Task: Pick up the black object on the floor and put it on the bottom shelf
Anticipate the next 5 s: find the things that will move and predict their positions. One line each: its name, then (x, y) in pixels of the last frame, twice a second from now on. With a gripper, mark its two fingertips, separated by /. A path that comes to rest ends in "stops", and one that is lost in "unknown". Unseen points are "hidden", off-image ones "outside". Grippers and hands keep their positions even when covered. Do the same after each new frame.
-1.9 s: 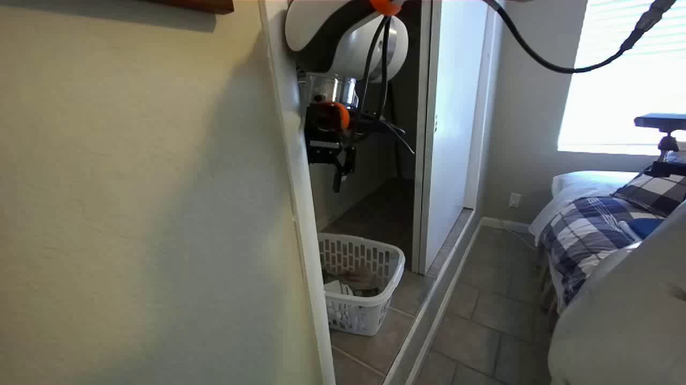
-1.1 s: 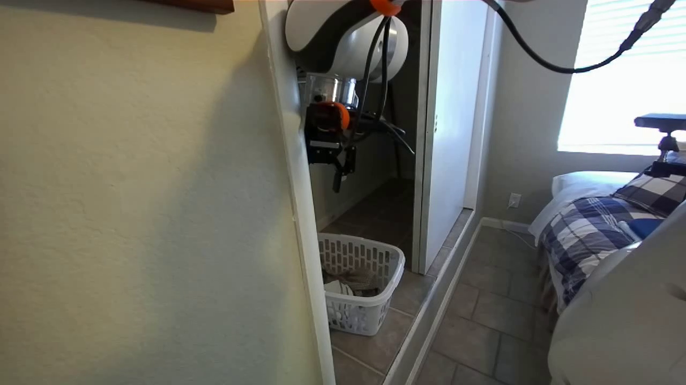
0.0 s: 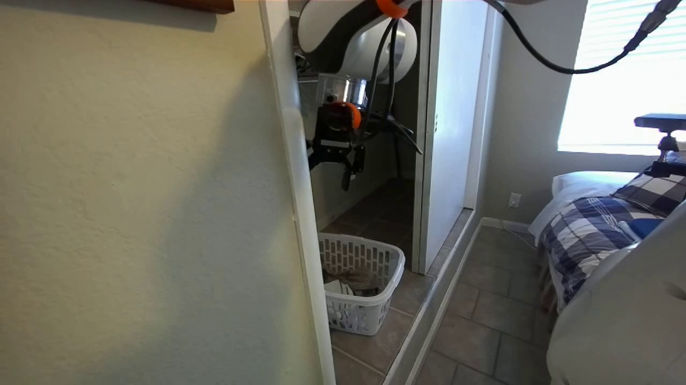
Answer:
gripper: (344, 189)/(307, 189) (379, 203)/(352, 205) (371, 253)/(346, 259) (373, 275)/(346, 278) (373, 274)/(346, 278) (387, 316)/(355, 317) (388, 355)/(356, 353) (386, 366)/(355, 362) (386, 365)/(355, 362) (375, 376)/(346, 369) outside/(335, 380)

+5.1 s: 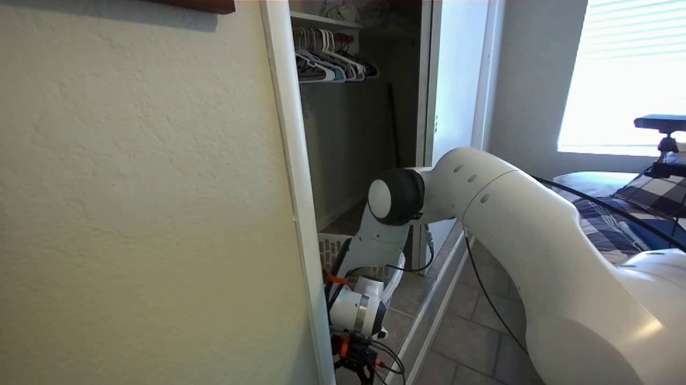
small black round object: hidden hidden hidden hidden hidden hidden hidden hidden (344, 384) (351, 356) (363, 312)
gripper: outside/(333, 381) outside outside outside outside outside outside outside outside (354, 352)/(349, 351) (374, 313)/(369, 314)

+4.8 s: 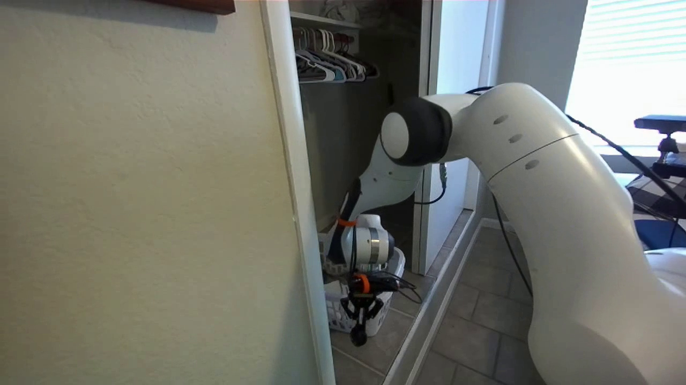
small black round object: (358, 335) (371, 279) (366, 226) (359, 206) (347, 186) (317, 158) hidden hidden hidden hidden hidden
gripper: (363, 331)/(358, 331) (386, 278)/(382, 279) (372, 219)/(367, 220) (365, 200)/(360, 201) (359, 187)/(355, 188) (322, 148)/(318, 149) (292, 140)/(289, 140) (269, 151)/(267, 152) (253, 144)/(251, 145) (243, 147)/(241, 148) (235, 147)/(230, 150)

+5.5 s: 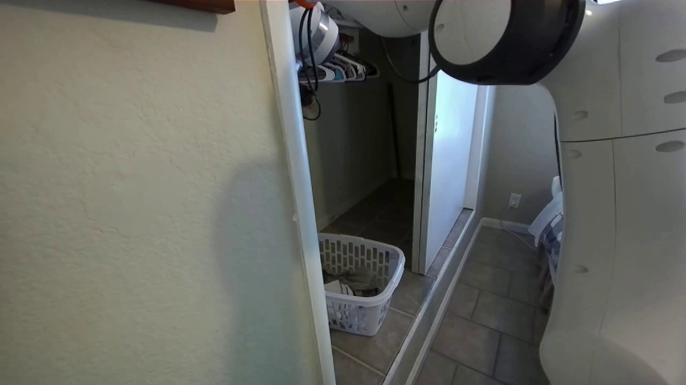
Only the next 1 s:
gripper: (251, 143)/(243, 144) (293, 128)/(283, 125) (353, 104)/(341, 103)

